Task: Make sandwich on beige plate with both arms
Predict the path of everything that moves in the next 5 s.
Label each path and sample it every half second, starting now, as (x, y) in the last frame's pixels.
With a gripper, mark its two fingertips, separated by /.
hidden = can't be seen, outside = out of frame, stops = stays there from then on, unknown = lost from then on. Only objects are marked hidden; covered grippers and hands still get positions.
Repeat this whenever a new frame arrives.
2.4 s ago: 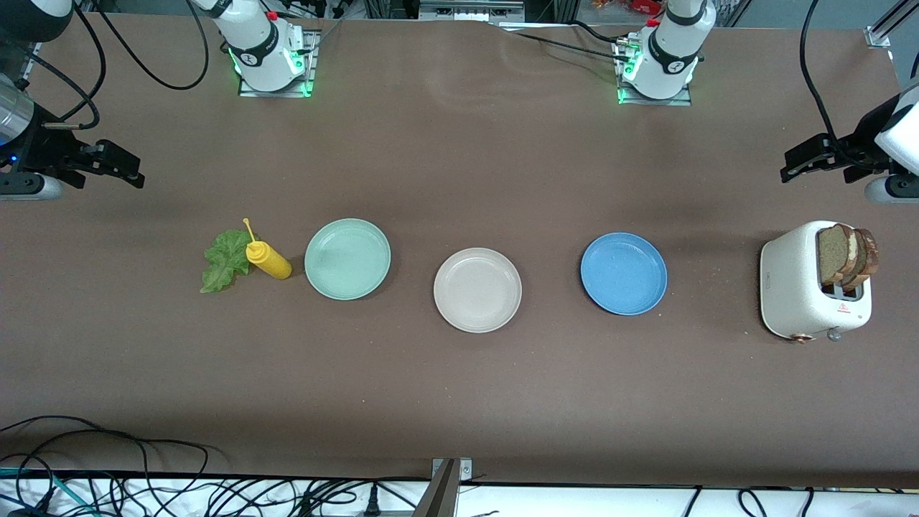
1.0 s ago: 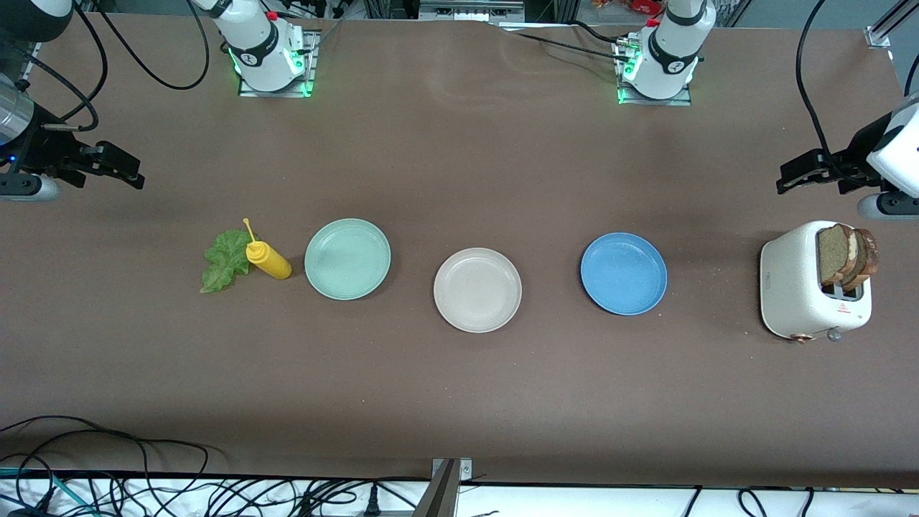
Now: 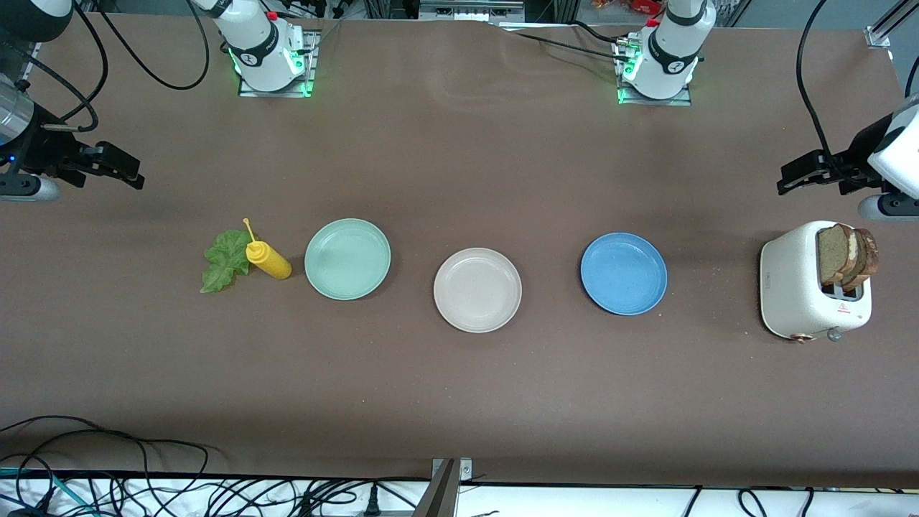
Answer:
robot's left gripper: (780, 188)/(837, 189) (779, 189)/(836, 189) (779, 189)/(836, 189) (779, 189)/(836, 189) (779, 189)/(835, 189) (778, 189)/(835, 189) (777, 190)/(834, 190) (777, 190)/(834, 190) (777, 190)/(834, 190) (771, 207)/(823, 205) (769, 222)/(819, 219)

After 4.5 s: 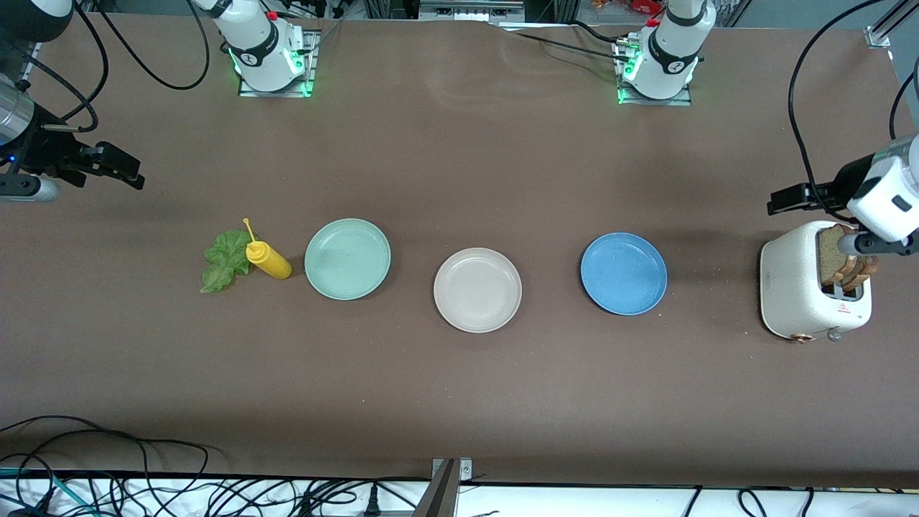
robot's left gripper: (770, 210)/(823, 208) (769, 222)/(819, 219) (793, 242)/(844, 242) (813, 258)/(862, 263) (818, 258)/(866, 262) (818, 259)/(865, 264) (808, 255)/(853, 260) (813, 250)/(859, 256) (817, 250)/(856, 255) (837, 250)/(844, 251) (845, 251)/(851, 252)

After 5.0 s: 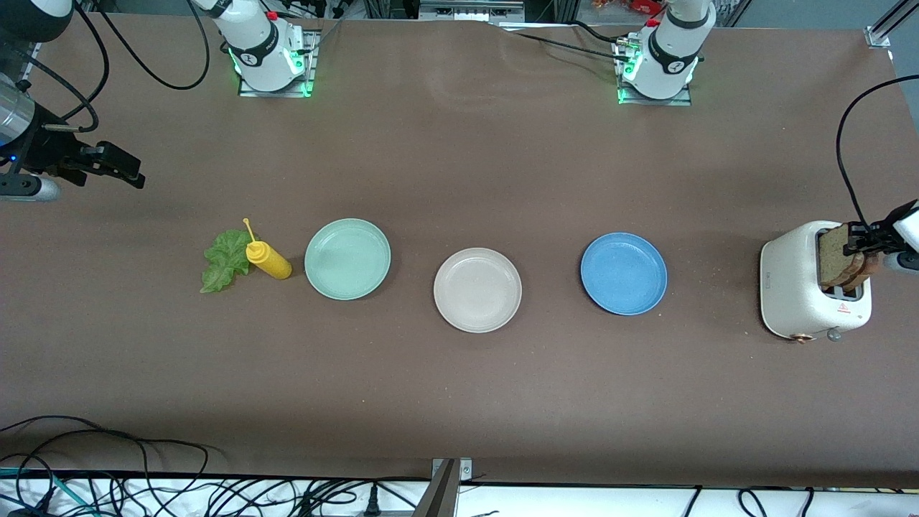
bread slice: (839, 254) (779, 246) (720, 237) (633, 227) (553, 230) (497, 260) (482, 269) (469, 275) (470, 281) (477, 286) (480, 289)
robot's left gripper: (846, 251)/(852, 252) (862, 235)/(867, 237) (762, 231)/(765, 233) (651, 225)/(653, 227) (567, 231)/(569, 232) (508, 263)/(511, 263) (492, 271)/(494, 271) (476, 276)/(478, 276) (477, 281)/(488, 281) (496, 293)/(514, 293) (516, 293)/(535, 292)
robot's right gripper: (86, 181)/(139, 184) (86, 181)/(139, 183) (86, 181)/(139, 183) (86, 181)/(139, 183) (86, 181)/(139, 183) (85, 181)/(139, 184) (85, 182)/(138, 185) (101, 193)/(152, 197) (126, 217)/(172, 225) (166, 240)/(207, 249) (200, 263)/(236, 273)

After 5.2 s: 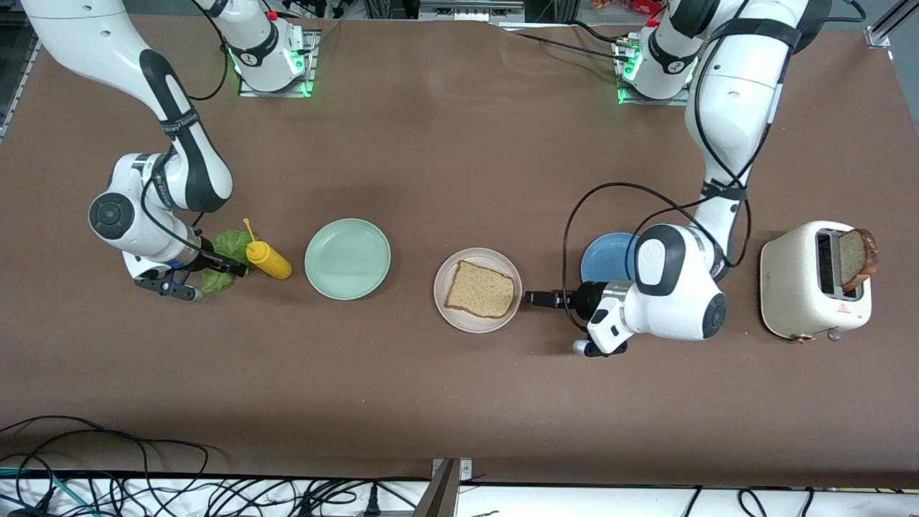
green lettuce leaf: (227, 260) (229, 258) (231, 256) (229, 255) (200, 251) (206, 241) (289, 249) (400, 268) (444, 279) (481, 289) (481, 290)
robot's left gripper: (527, 295)/(553, 295) (592, 287)/(627, 291) (660, 285)/(700, 289) (730, 276)/(776, 277) (807, 253)/(858, 249) (801, 253)/(851, 249) stops
robot's right gripper: (205, 262)/(239, 273) (212, 262)/(245, 272) (222, 268)/(237, 272) (220, 271)/(225, 273) (189, 270)/(195, 271) (172, 258)/(179, 260) (270, 255)/(274, 258) (383, 277)/(385, 281) (445, 293)/(446, 297) (467, 286)/(469, 301) (459, 277)/(464, 313)

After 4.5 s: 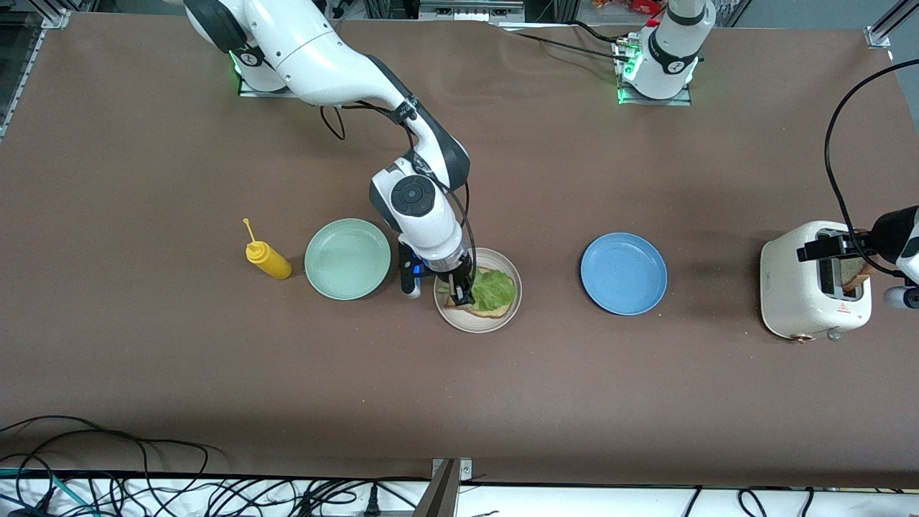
robot's right gripper: (467, 285)/(469, 302) (457, 278)/(463, 314) (415, 267)/(436, 301) (336, 267)/(373, 293) (239, 254)/(289, 265) (165, 241)/(212, 235) (139, 240)/(171, 216) (175, 248)/(191, 212) (214, 266)/(223, 227) (253, 282)/(263, 246) (272, 283)/(282, 248)

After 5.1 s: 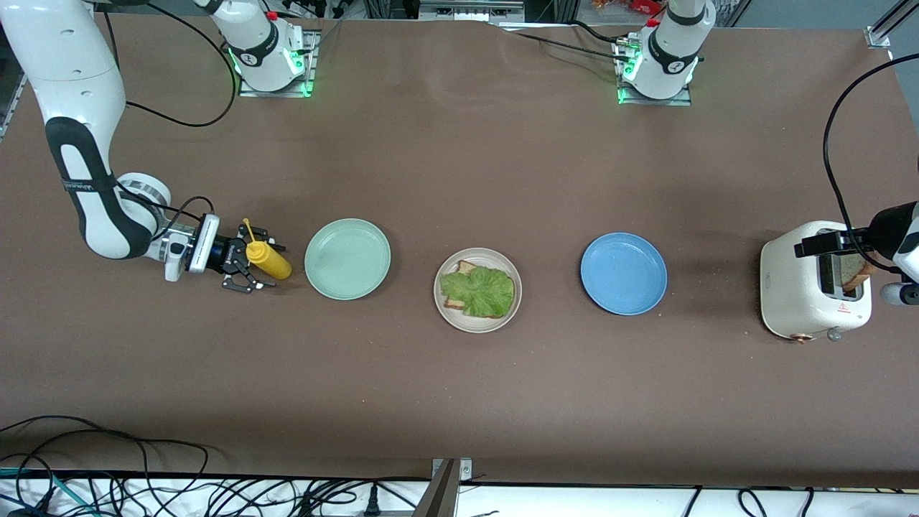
yellow mustard bottle: (267, 257) (265, 268) (263, 279) (277, 290) (321, 282) (356, 265) (376, 261) (401, 264) (379, 274) (337, 289) (294, 296)
robot's left gripper: (797, 250)/(847, 247) (797, 250)/(847, 246) (797, 250)/(847, 246) (797, 250)/(846, 246) (794, 250)/(843, 247) (788, 251)/(838, 248) (787, 251)/(836, 248) (787, 251)/(836, 248) (785, 252)/(834, 249) (809, 258)/(857, 255) (839, 266)/(890, 271)
robot's right gripper: (276, 283)/(285, 250) (283, 275)/(285, 266) (278, 287)/(280, 278) (284, 294)/(286, 289) (327, 286)/(330, 281) (347, 272)/(349, 268) (360, 271)/(361, 267) (391, 278)/(390, 274) (369, 286)/(369, 281) (326, 300)/(329, 295) (285, 301)/(289, 297)

